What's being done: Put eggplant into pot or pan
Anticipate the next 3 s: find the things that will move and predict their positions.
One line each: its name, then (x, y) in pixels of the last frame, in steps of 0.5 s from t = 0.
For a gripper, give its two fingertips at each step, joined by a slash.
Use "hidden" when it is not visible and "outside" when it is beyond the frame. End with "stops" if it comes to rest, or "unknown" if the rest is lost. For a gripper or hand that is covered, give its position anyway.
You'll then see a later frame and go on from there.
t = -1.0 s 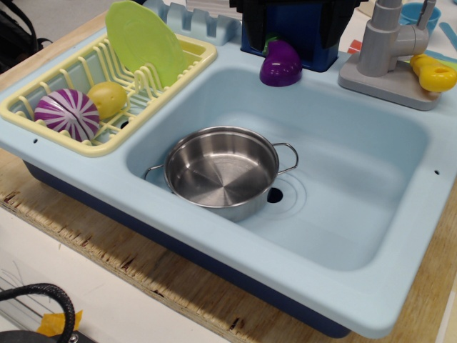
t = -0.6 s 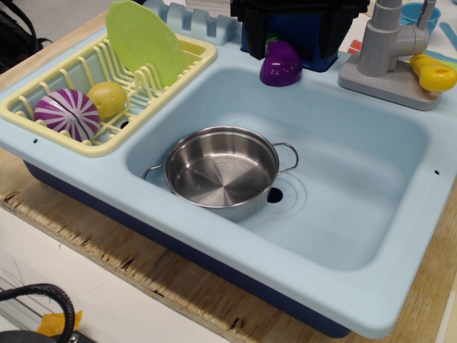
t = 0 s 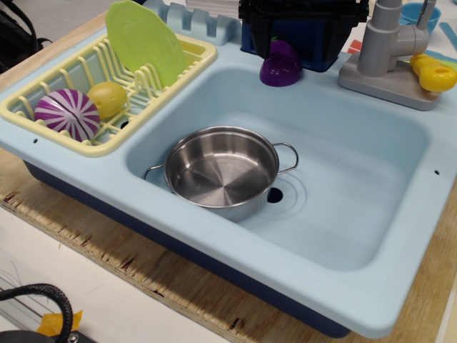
purple toy eggplant: (281, 64) (281, 64) (281, 64) (278, 74) (276, 84) (258, 125) (239, 171)
black robot gripper: (264, 58)/(328, 61) (255, 70)/(316, 73) (252, 82)/(309, 82) (252, 93)/(307, 92) (252, 104)/(305, 102) (236, 147)/(291, 140) (218, 156)/(282, 146)

